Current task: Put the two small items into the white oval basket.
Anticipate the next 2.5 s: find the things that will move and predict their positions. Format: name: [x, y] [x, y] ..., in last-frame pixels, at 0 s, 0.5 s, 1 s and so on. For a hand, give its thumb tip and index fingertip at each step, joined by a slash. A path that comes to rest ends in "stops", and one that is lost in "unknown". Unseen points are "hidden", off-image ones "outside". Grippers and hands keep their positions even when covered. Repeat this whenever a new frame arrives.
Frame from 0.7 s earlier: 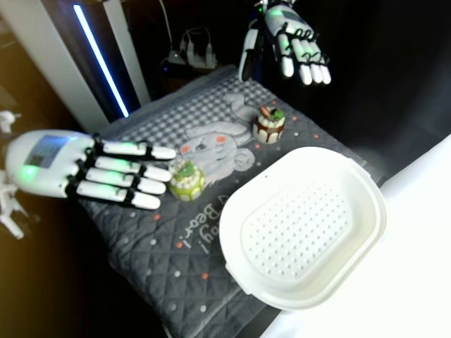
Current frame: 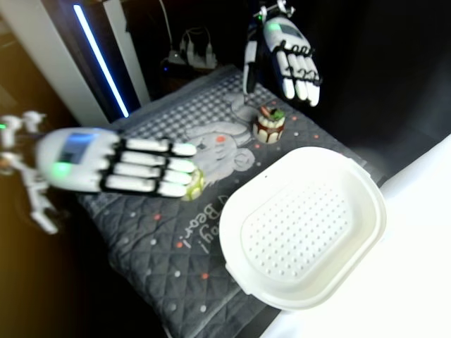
green toy cake: [186, 181] hidden hidden hidden hidden [302, 219]
brown and cream toy cake: [268, 125] [268, 112] [267, 99] [298, 110] [329, 147] [341, 183]
left robot hand: [168, 145]/[195, 150] [173, 152]/[197, 156] [178, 158]/[198, 163] [218, 173]/[239, 177] [262, 182]/[287, 187] [288, 183]/[315, 190]
right robot hand: [247, 96]/[290, 97] [249, 99]/[286, 100] [251, 102]/[281, 104] [280, 124]/[317, 125] [295, 146]/[357, 161] [291, 158]/[377, 191]

